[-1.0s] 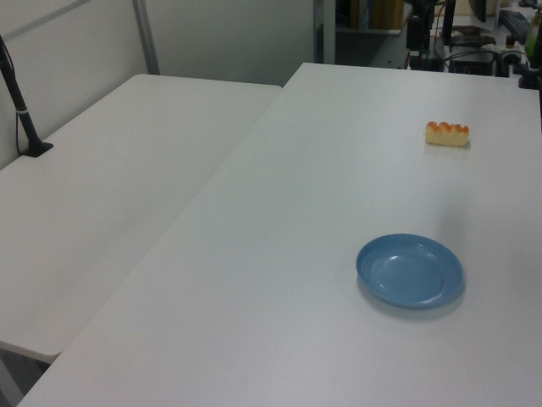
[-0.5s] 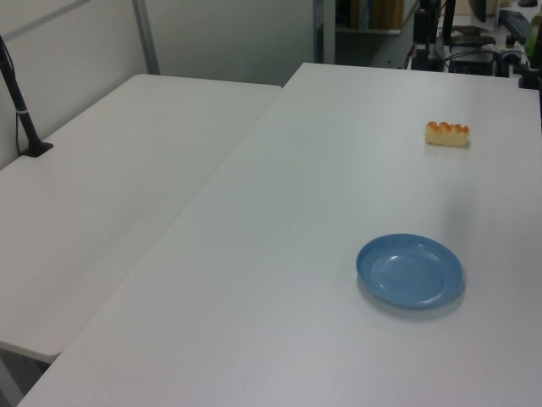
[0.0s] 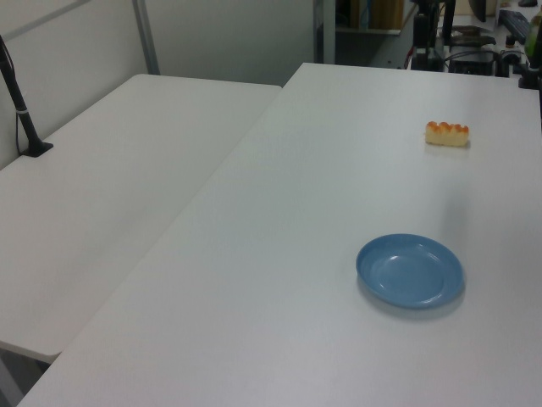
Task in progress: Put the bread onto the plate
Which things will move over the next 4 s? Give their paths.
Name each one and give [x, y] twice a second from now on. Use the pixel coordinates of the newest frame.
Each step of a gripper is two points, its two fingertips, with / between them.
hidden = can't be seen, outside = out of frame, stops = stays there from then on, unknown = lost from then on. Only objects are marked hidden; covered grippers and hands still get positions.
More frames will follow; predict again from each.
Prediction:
golden bread loaf: [447, 134] [447, 134] [447, 134] [447, 134] [449, 138] [434, 132] [429, 195] [417, 242] [410, 254]
gripper: [431, 49]/[424, 65] [443, 68]/[439, 83] [447, 102]/[444, 120] [443, 120]/[440, 139] [443, 132]/[443, 138] [425, 128]/[425, 131] [419, 189]/[419, 195] [407, 232]/[406, 250] [397, 196]/[394, 226]

